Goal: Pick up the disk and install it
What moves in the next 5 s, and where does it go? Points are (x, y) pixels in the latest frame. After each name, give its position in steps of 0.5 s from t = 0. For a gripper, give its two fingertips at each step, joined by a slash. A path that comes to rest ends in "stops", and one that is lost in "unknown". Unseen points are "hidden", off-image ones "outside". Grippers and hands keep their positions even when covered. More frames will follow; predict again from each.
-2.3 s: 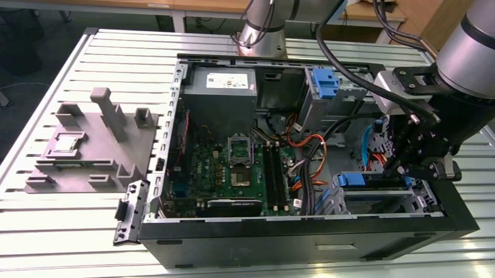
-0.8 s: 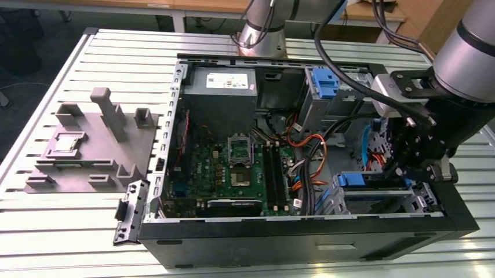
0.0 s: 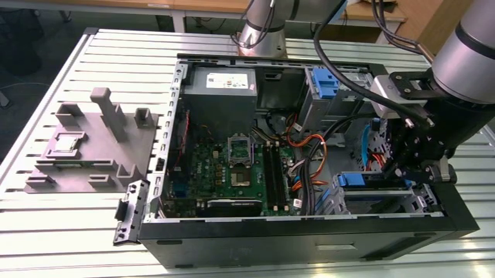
gripper: (391, 172)/(392, 176) (391, 169)/(394, 177) (394, 165)/(398, 174) (395, 167)/(397, 171) (396, 169)/(396, 169) (396, 169)/(396, 169) (396, 169)/(396, 169) (395, 169)/(395, 169) (389, 169)/(389, 169) (384, 169)/(384, 169) (384, 169)/(384, 169)

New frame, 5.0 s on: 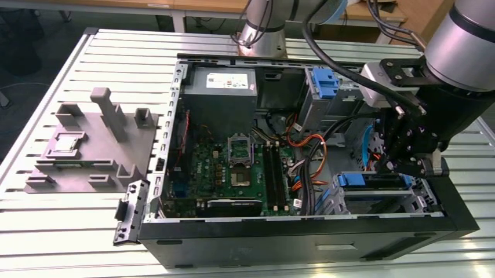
gripper: (384, 169)/(384, 169) (387, 164)/(387, 164) (392, 155)/(392, 155) (388, 145)/(389, 145) (386, 137)/(387, 137) (386, 129)/(386, 129) (383, 121)/(383, 121) (380, 116)/(380, 116) (378, 118)/(380, 121) (376, 120)/(380, 127) (376, 124)/(380, 131)

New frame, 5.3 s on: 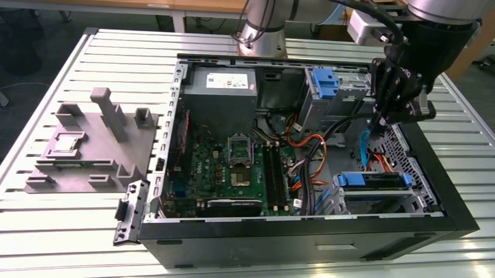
blue SATA cable: (366, 145) (365, 147) (365, 148) (365, 149) (365, 149) (365, 149) (366, 151) (367, 153) (369, 155) stops
gripper: (376, 128)/(378, 132) (375, 133)/(375, 134) (374, 135)/(377, 140) (374, 139)/(378, 145) (375, 141)/(377, 144) (375, 142)/(377, 144) (376, 144)/(378, 147) (380, 154)/(382, 157) (383, 160)/(384, 164) (383, 164)/(385, 167) (382, 165)/(384, 169)

